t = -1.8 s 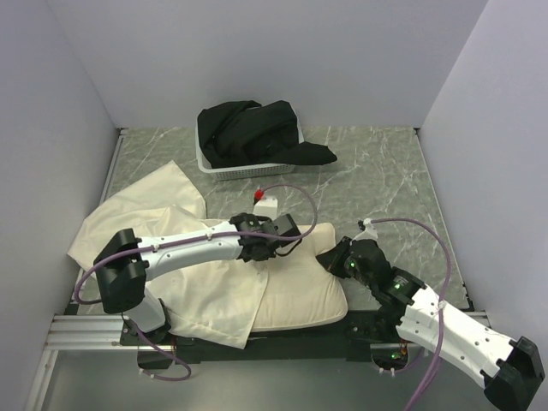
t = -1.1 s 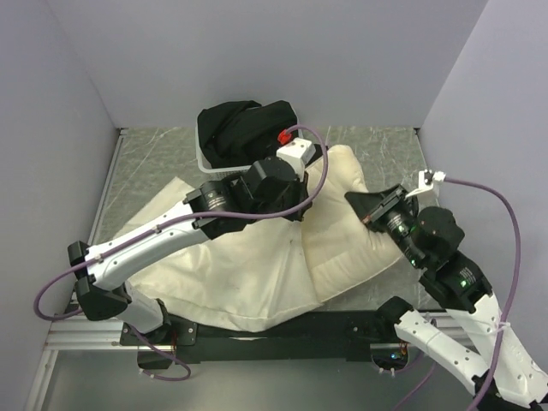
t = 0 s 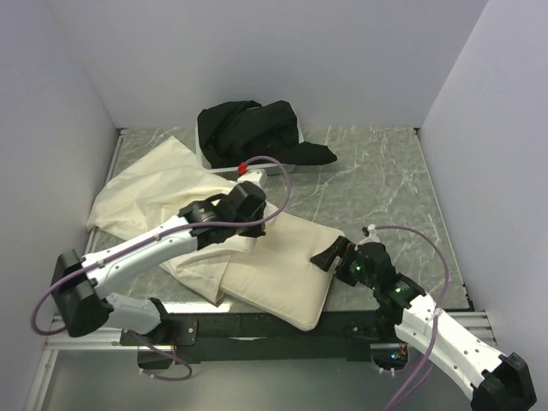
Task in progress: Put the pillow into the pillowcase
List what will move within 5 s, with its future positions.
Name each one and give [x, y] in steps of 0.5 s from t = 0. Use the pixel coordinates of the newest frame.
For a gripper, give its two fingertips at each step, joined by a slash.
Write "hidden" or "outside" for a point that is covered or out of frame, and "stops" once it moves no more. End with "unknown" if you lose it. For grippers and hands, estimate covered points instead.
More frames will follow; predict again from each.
cream pillow: [255, 257] [253, 261] [251, 260] [252, 259] [252, 259] [256, 253] [258, 242] [262, 234] [267, 243] [273, 253] [275, 250]
cream satin pillowcase: [176, 210] [176, 210] [178, 211] [184, 209] [185, 207] [190, 201] [211, 196] [228, 191] [234, 193] [236, 197] [237, 197]
robot's left gripper: [263, 226]/[264, 226] [269, 232]/[270, 232] [234, 237]/[263, 232] [184, 278]/[204, 259] [196, 281]/[209, 265] [214, 250]/[214, 250] [240, 196]/[240, 196] [240, 186]/[240, 186] [231, 197]/[231, 197] [230, 217]/[230, 217] [232, 216]/[232, 216]
robot's right gripper: [311, 260]/[330, 271] [297, 277]/[314, 285] [300, 274]/[300, 275] [302, 272]/[303, 274] [303, 270]/[304, 271] [303, 267]/[305, 269] [281, 269]/[294, 277] [291, 281]/[306, 276] [296, 301]/[295, 294] [256, 280]/[278, 265] [239, 284]/[268, 265]

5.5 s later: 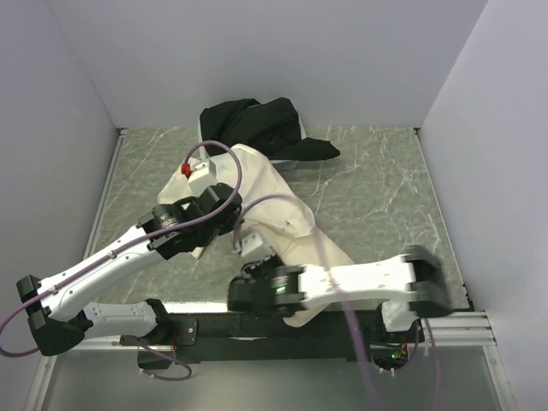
cream pillow: [277, 245] [271, 243] [271, 246] [275, 245] [281, 228] [268, 217] [255, 225] [259, 228] [265, 230] stops
cream satin pillowcase: [237, 197] [218, 204] [215, 204] [216, 197] [232, 187] [231, 192] [227, 211] [224, 215] [226, 219] stops
robot's left gripper: [238, 213]/[238, 213] [230, 171]/[257, 168] [232, 223]/[252, 227] [248, 210]/[248, 210] [286, 224]/[286, 224] [297, 238]/[297, 238] [300, 227]/[300, 227] [256, 212]/[256, 212] [263, 198]/[263, 198] [274, 193]/[274, 193] [292, 193]/[292, 193]
robot's right gripper: [277, 257]/[277, 257] [279, 252]/[281, 251] [276, 247]/[278, 245] [278, 239]/[281, 237] [286, 206]/[288, 204] [275, 201]/[277, 200] [262, 213]/[265, 213] [279, 195]/[303, 193] [316, 234]/[338, 239] [309, 254]/[325, 260] [300, 254]/[309, 258]

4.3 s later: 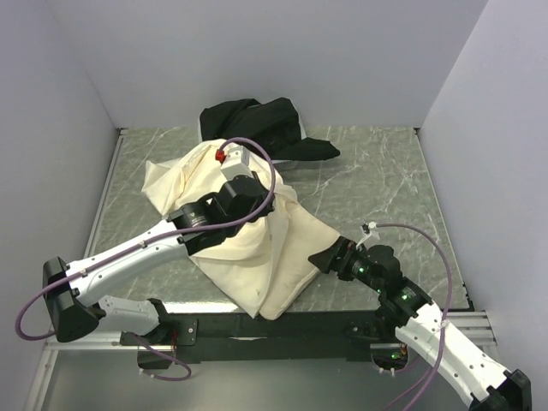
cream satin pillowcase: [225, 223] [225, 223] [239, 217] [258, 214] [263, 235] [247, 237] [249, 239] [255, 240] [256, 240] [257, 240] [243, 240]
robot's left gripper: [273, 194]/[273, 194] [282, 189]/[282, 189] [343, 219]/[343, 219] [372, 198]/[372, 198] [378, 198]/[378, 198] [371, 209]/[371, 209] [310, 187]/[341, 190] [175, 214]/[191, 191] [164, 245]/[171, 217] [179, 232]/[179, 232] [185, 237]/[189, 226]
robot's right gripper: [309, 257]/[326, 263] [301, 255]/[313, 260] [296, 224]/[296, 224] [289, 211]/[290, 210] [275, 222]/[277, 221] [256, 224]/[258, 223] [290, 229]/[292, 229] [303, 231]/[304, 231] [303, 230]/[305, 231] [300, 229]/[302, 229] [286, 229]/[288, 230]

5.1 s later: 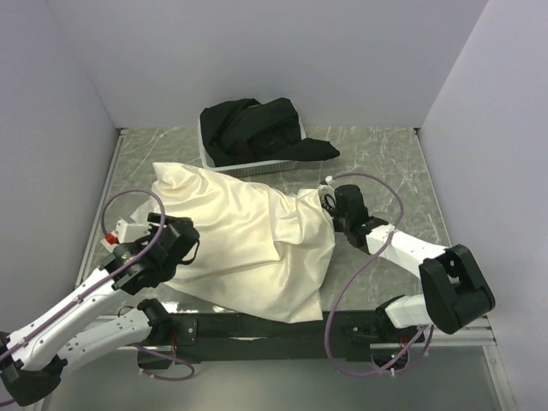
cream satin pillowcase: [240, 240] [240, 240] [240, 240] [228, 235] [228, 235] [226, 232] [233, 228] [245, 242] [252, 248] [253, 248] [245, 238]
robot's left gripper: [180, 240]/[187, 219] [158, 214]/[166, 188] [173, 227]/[186, 201] [167, 213]/[167, 213] [167, 213]/[167, 213] [165, 213]/[165, 213] [160, 206]/[160, 206] [153, 217]/[165, 194] [134, 236]/[144, 209] [134, 266]/[137, 244] [108, 249]/[108, 249]
robot's right gripper: [288, 230]/[289, 231] [298, 214]/[314, 221] [332, 216]/[347, 229] [333, 217]/[351, 228] [278, 296]/[300, 287] [256, 316]/[283, 302] [294, 304]/[294, 304] [306, 333]/[310, 331] [296, 278]/[322, 276] [288, 261]/[305, 261] [316, 234]/[316, 234]

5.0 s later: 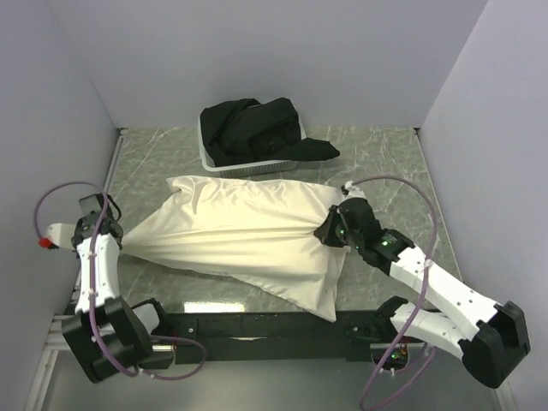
cream satin pillowcase: [245, 238] [247, 245] [246, 246] [245, 245] [239, 242] [229, 236] [226, 235] [226, 235] [226, 235] [225, 234] [217, 232]
robot's left gripper: [105, 249]/[105, 249] [99, 269]/[103, 240] [136, 206]/[152, 183] [165, 182]/[169, 175] [150, 147]/[150, 147] [143, 146]/[145, 143] [129, 140]/[141, 122] [221, 192]/[240, 181] [282, 235]/[302, 239] [286, 251]/[302, 260] [266, 242]/[284, 247]
robot's right gripper: [317, 233]/[317, 233] [309, 254]/[333, 253] [293, 271]/[318, 267] [289, 276]/[315, 271] [282, 276]/[309, 268] [301, 255]/[328, 255] [313, 289]/[336, 295] [313, 307]/[328, 312] [323, 314]/[323, 314] [324, 312]/[324, 312] [319, 306]/[319, 306]

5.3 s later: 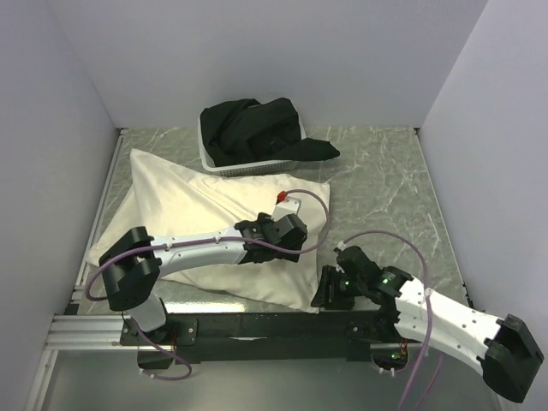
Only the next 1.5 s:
robot's left gripper: [268, 241]/[293, 249] [263, 225]/[293, 228] [209, 237]/[236, 229] [207, 246]/[235, 237]
robot's right gripper: [312, 304]/[325, 306] [315, 257]/[336, 264] [315, 231]/[339, 239] [322, 227]/[347, 235]

